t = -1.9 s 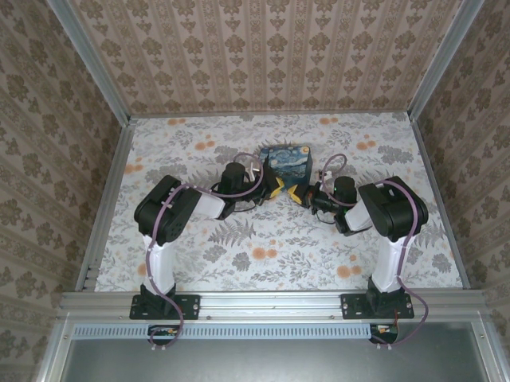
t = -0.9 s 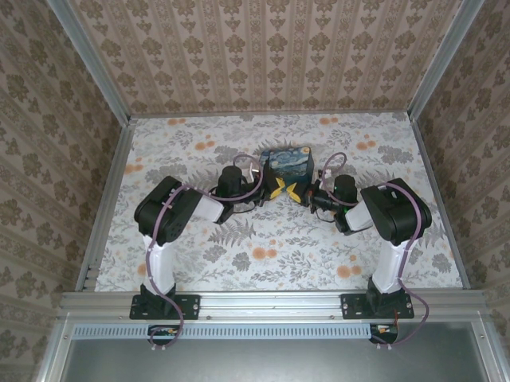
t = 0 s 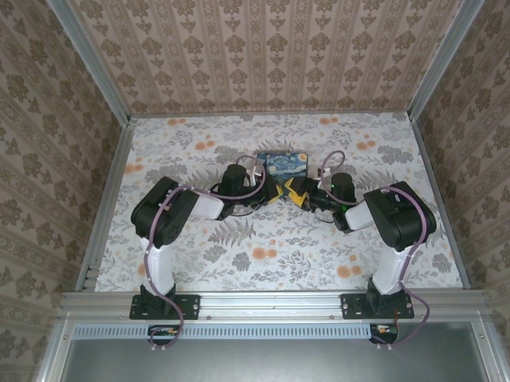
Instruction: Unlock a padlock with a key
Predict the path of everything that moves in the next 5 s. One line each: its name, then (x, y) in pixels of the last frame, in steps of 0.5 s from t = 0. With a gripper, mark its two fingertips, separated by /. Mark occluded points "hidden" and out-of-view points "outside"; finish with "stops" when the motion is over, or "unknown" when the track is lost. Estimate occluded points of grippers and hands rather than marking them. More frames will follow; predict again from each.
robot's right gripper: (287, 182)/(290, 191) (292, 195)/(301, 200) (284, 213)/(296, 208) (280, 214)/(291, 206) (279, 206)/(288, 201) (279, 201)/(281, 200) (279, 200)/(279, 200) (285, 197)/(293, 196) (276, 203)/(286, 200) (275, 206)/(285, 201) (275, 201)/(278, 199)

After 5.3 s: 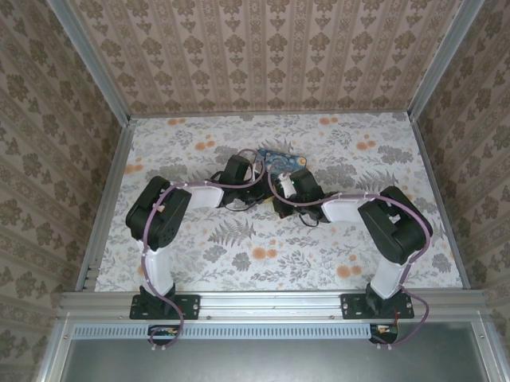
blue Starry Night tin box: (280, 173) (279, 172) (274, 168) (272, 166) (270, 166) (270, 166) (270, 165) (271, 165) (275, 166) (277, 165) (280, 165)
small teal padlock with key: (275, 198) (276, 198) (275, 195) (277, 188) (277, 188) (277, 188) (277, 188) (278, 188) (284, 188) (286, 187) (288, 186)
robot's left gripper: (277, 194)/(278, 194) (277, 195)/(277, 195) (271, 201)/(279, 197) (261, 189)/(273, 182) (237, 178)/(255, 166) (233, 180)/(252, 169) (234, 180)/(251, 168) (233, 181)/(251, 169) (238, 170)/(261, 165) (241, 166)/(267, 169) (245, 163)/(271, 171)
robot's right gripper: (275, 201)/(276, 201) (280, 197)/(293, 195) (281, 184)/(292, 186) (282, 172)/(292, 175) (286, 185)/(296, 187) (275, 187)/(284, 188) (278, 190)/(281, 190) (281, 189)/(281, 189) (286, 188)/(286, 188) (289, 187)/(290, 187) (291, 186)/(292, 186)

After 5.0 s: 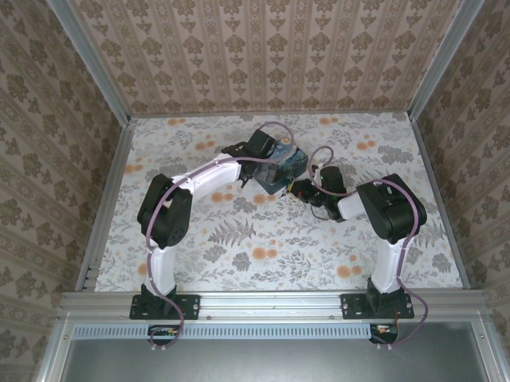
small teal padlock with key: (288, 186) (291, 182) (294, 177) (295, 173) (295, 170) (297, 167) (302, 166) (301, 179) (271, 211) (254, 229) (255, 231)
robot's left gripper: (245, 163)/(271, 171) (246, 162)/(272, 170) (248, 161)/(274, 168) (249, 160)/(275, 168) (249, 161)/(275, 168) (249, 161)/(275, 168) (250, 161)/(276, 169) (250, 163)/(277, 171) (225, 166)/(254, 170) (211, 180)/(240, 181) (210, 182)/(239, 183)
robot's right gripper: (291, 186)/(292, 186) (293, 181)/(293, 181) (296, 174)/(296, 174) (297, 170)/(298, 170) (298, 169)/(299, 169) (301, 166)/(301, 166) (306, 167)/(307, 167) (306, 179)/(307, 179) (273, 213)/(273, 213) (249, 236)/(249, 236) (259, 230)/(266, 230)

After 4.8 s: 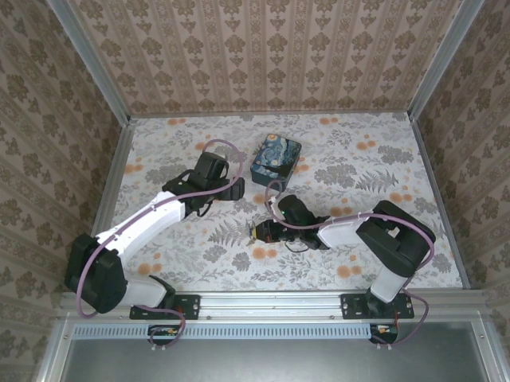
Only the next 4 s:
robot's left gripper: (210, 182)/(239, 183) (209, 182)/(237, 182) (205, 180)/(234, 180) (196, 174)/(226, 173) (186, 171)/(216, 173) (142, 177)/(171, 170) (140, 181)/(169, 175) (151, 182)/(179, 179) (153, 180)/(181, 178)
robot's right gripper: (254, 231)/(255, 231) (265, 224)/(276, 224) (278, 208)/(297, 209) (300, 196)/(324, 196) (326, 174)/(355, 176) (361, 162)/(389, 171) (363, 165)/(391, 173) (350, 174)/(378, 177) (343, 173)/(370, 173)

